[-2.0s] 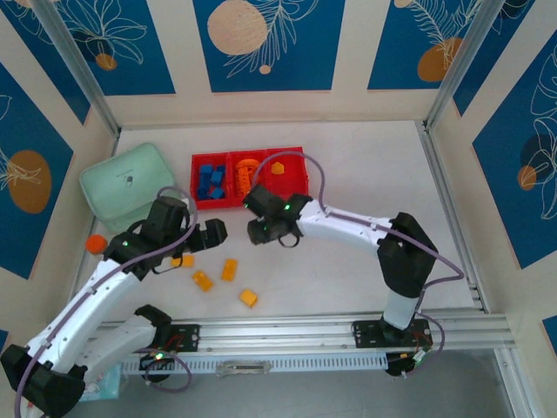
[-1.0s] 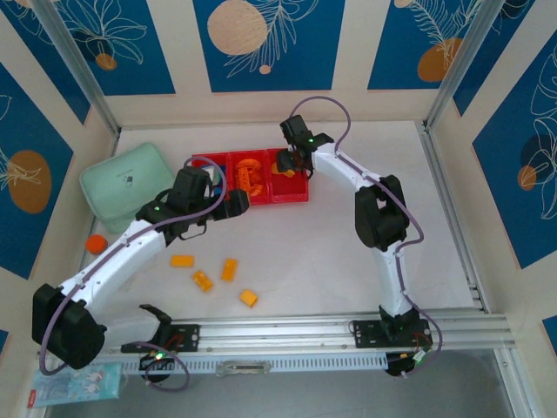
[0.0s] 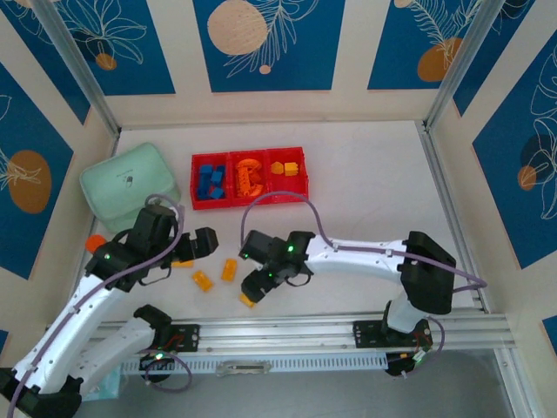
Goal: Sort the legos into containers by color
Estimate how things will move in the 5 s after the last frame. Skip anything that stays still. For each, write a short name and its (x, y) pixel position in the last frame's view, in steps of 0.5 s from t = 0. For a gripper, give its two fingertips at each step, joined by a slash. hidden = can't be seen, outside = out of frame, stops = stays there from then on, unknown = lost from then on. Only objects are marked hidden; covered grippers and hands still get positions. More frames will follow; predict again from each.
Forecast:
square yellow lego brick: (249, 298) hidden hidden hidden (296, 179) hidden hidden (296, 183) stops
long yellow lego brick: (229, 270) (229, 270) (229, 270) (229, 270) (229, 270) (229, 270) (229, 270) (229, 270) (232, 270) (240, 271) (256, 241)
robot's left gripper: (182, 247)/(212, 239) (175, 255)/(205, 245) (175, 256)/(205, 245) (189, 240)/(218, 231) (200, 221)/(229, 213) (195, 220)/(224, 212) (179, 241)/(209, 233) (167, 252)/(198, 242) (165, 254)/(196, 245) (167, 256)/(198, 246) (176, 250)/(206, 240)
robot's right gripper: (254, 290)/(273, 271) (245, 303)/(259, 288) (247, 295)/(254, 289) (270, 218)/(278, 215) (286, 173)/(294, 171) (277, 172)/(297, 168) (246, 229)/(270, 222) (228, 259)/(254, 253) (225, 266)/(248, 260) (237, 269)/(248, 265) (247, 241)/(255, 238)

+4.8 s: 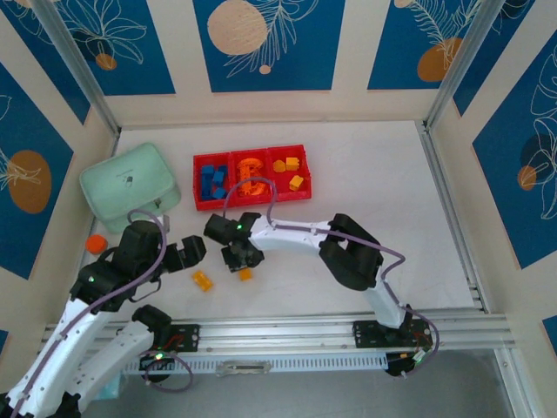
long yellow lego brick: (245, 271) (272, 195) (279, 165) (285, 179) hidden (285, 179) (285, 179) hidden hidden hidden (285, 179)
studded yellow lego brick: (202, 280) (202, 280) (202, 280) (202, 280) (202, 280) (202, 280) (202, 280) hidden hidden hidden (284, 168)
robot's left gripper: (169, 254)/(200, 244) (186, 240)/(216, 231) (193, 229)/(222, 220) (191, 226)/(220, 216) (173, 237)/(204, 228) (152, 253)/(185, 241) (142, 263)/(174, 248) (139, 264)/(170, 247) (144, 260)/(175, 244) (169, 241)/(200, 229) (183, 227)/(212, 215)
robot's right gripper: (240, 264)/(248, 261) (267, 190)/(275, 188) (277, 156)/(284, 155) (276, 162)/(293, 159) (239, 211)/(260, 202) (209, 275)/(230, 260) (198, 286)/(217, 272) (201, 285)/(214, 276) (213, 273)/(221, 268) (269, 191)/(277, 189) (281, 160)/(295, 158)

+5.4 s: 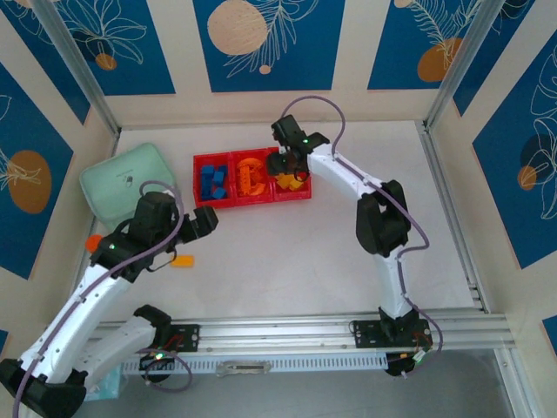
long yellow lego brick: (182, 260) (182, 260) (182, 260) (181, 260) (187, 253) (201, 233) (268, 177) (284, 169) stops
robot's left gripper: (182, 227)/(211, 215) (159, 245)/(190, 232) (135, 262)/(167, 245) (131, 264)/(163, 246) (131, 264)/(162, 245) (135, 259)/(166, 241) (165, 229)/(196, 215) (164, 217)/(195, 205) (147, 218)/(177, 212) (161, 199)/(190, 199) (161, 197)/(191, 196)
robot's right gripper: (274, 169)/(292, 165) (226, 229)/(243, 214) (198, 262)/(208, 243) (186, 272)/(193, 252) (189, 264)/(192, 254) (200, 252)/(203, 245) (279, 168)/(286, 166) (289, 165)/(317, 158) (366, 199)/(396, 200) (349, 191)/(378, 189) (352, 197)/(379, 196)

